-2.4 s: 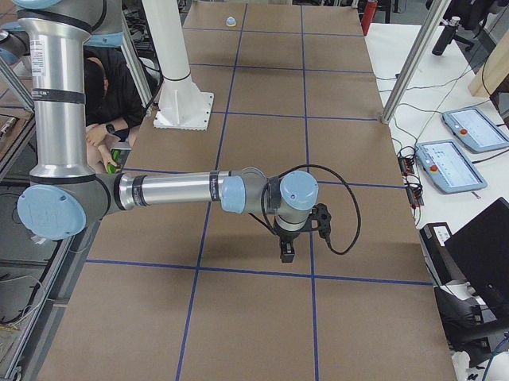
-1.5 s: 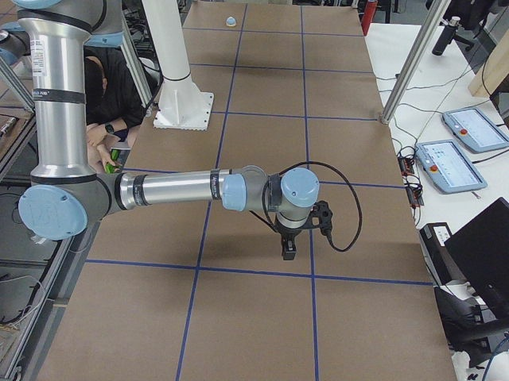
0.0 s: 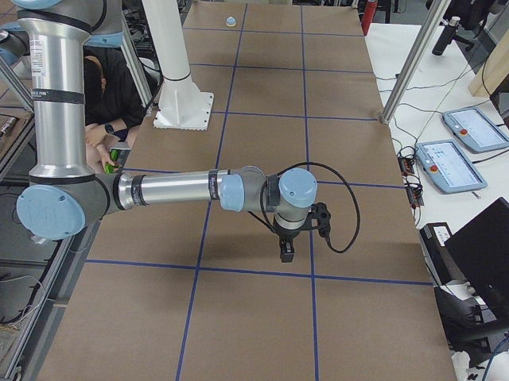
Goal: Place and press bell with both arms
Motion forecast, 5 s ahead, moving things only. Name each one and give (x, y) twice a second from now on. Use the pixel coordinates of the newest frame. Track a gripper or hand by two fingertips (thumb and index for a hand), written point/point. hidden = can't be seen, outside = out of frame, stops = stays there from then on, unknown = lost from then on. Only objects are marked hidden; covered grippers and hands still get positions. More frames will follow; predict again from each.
robot's left gripper: outside outside/(270, 4) (253, 7)/(265, 15) (242, 14)/(255, 19) (232, 19)/(245, 20) (227, 20)/(240, 20) (227, 22)/(239, 23) (225, 23)/(237, 25) stops
robot's right gripper: (281, 229)/(284, 257) (281, 238)/(285, 266) (281, 237)/(284, 264) (282, 232)/(285, 259) (285, 225)/(290, 252) (285, 223)/(290, 250) (285, 223)/(290, 249) (285, 220)/(291, 247) stops

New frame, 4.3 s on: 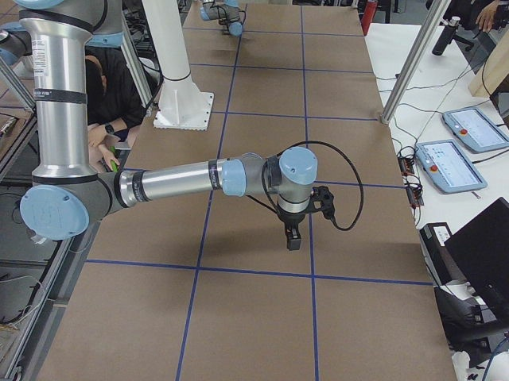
hand on the left: (118, 163)/(112, 170) (116, 163)/(110, 170) (113, 163)/(107, 170) (112, 163)/(107, 170) (112, 162)/(107, 170) (112, 162)/(107, 170) (113, 163)/(108, 170) (112, 163)/(107, 170) (110, 164)/(104, 171) (108, 164)/(101, 171) (107, 164)/(99, 171)
robot's left gripper: (223, 23)/(235, 25) (223, 22)/(234, 23) (224, 18)/(232, 19) (222, 6)/(230, 8) (223, 3)/(232, 7) (250, 11)/(259, 17) (279, 19)/(287, 26) (310, 30)/(316, 39) (325, 51)/(327, 59) (315, 82)/(314, 89) (313, 104)/(312, 111)
robot's right gripper: (285, 220)/(291, 246) (284, 219)/(290, 246) (283, 216)/(288, 242) (281, 215)/(287, 241) (280, 216)/(286, 243) (276, 219)/(281, 246) (274, 221)/(278, 248) (276, 221)/(280, 247) (281, 216)/(286, 242) (280, 210)/(285, 237) (281, 209)/(286, 235)

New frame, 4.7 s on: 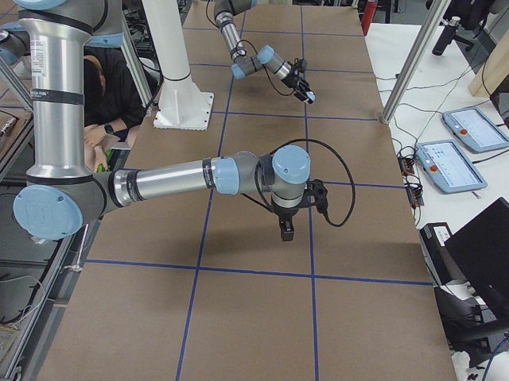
small blue and white bell: (309, 97) (308, 102) (306, 108) (304, 111) (302, 113) (299, 114) hidden (299, 114) stops
hand on the left: (107, 164)/(99, 171) (107, 164)/(99, 171) (107, 163)/(99, 170) (109, 162)/(102, 169) (111, 161)/(105, 168) (113, 160)/(109, 167) (112, 161)/(109, 171) (115, 160)/(111, 173) (118, 158)/(115, 172) (120, 157)/(120, 170) (121, 156)/(121, 169)
robot's left gripper: (313, 96)/(311, 103) (313, 106)/(312, 113) (311, 109)/(309, 116) (309, 111)/(307, 118) (306, 110)/(303, 120) (316, 103)/(313, 113) (327, 83)/(324, 93) (316, 54)/(313, 63) (293, 29)/(289, 37) (280, 8)/(275, 17) (279, 2)/(274, 11)
robot's right gripper: (280, 209)/(285, 236) (281, 208)/(286, 235) (281, 209)/(286, 235) (285, 210)/(290, 236) (285, 210)/(291, 237) (291, 203)/(296, 229) (310, 161)/(311, 182) (310, 122)/(309, 138) (303, 112)/(303, 116) (302, 112)/(302, 112) (302, 111)/(302, 111)

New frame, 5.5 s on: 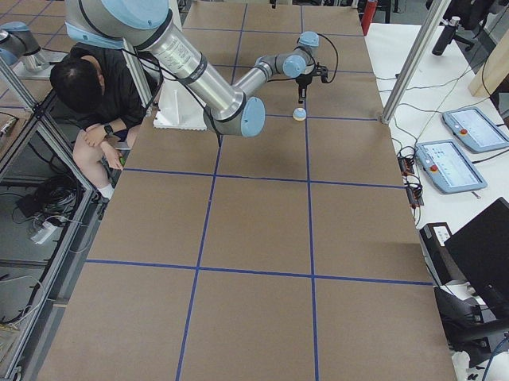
robot's left gripper: (279, 2)/(274, 11) (279, 2)/(274, 11) (279, 2)/(274, 11) (279, 2)/(274, 11) (279, 2)/(274, 11) (279, 2)/(274, 11) (280, 0)/(274, 9) outside/(276, 1) outside outside outside
robot's right gripper: (300, 104)/(300, 104) (301, 107)/(301, 107) (301, 108)/(301, 108) (300, 109)/(300, 109) (299, 111)/(299, 111) (300, 109)/(300, 109) (304, 108)/(304, 108) (308, 134)/(308, 134) (312, 161)/(314, 172) (307, 194)/(315, 217) (284, 218)/(291, 244)

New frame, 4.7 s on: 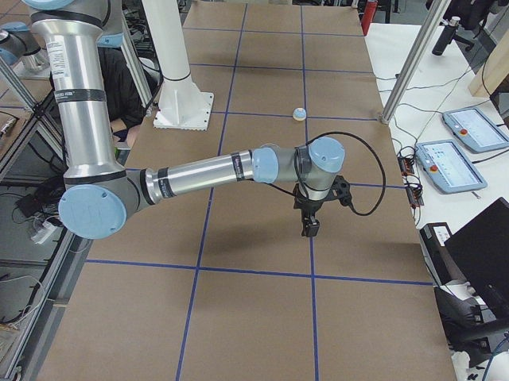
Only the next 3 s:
robot's right gripper: (298, 208)/(306, 233) (277, 225)/(283, 252) (266, 239)/(268, 266) (267, 237)/(268, 265) stops

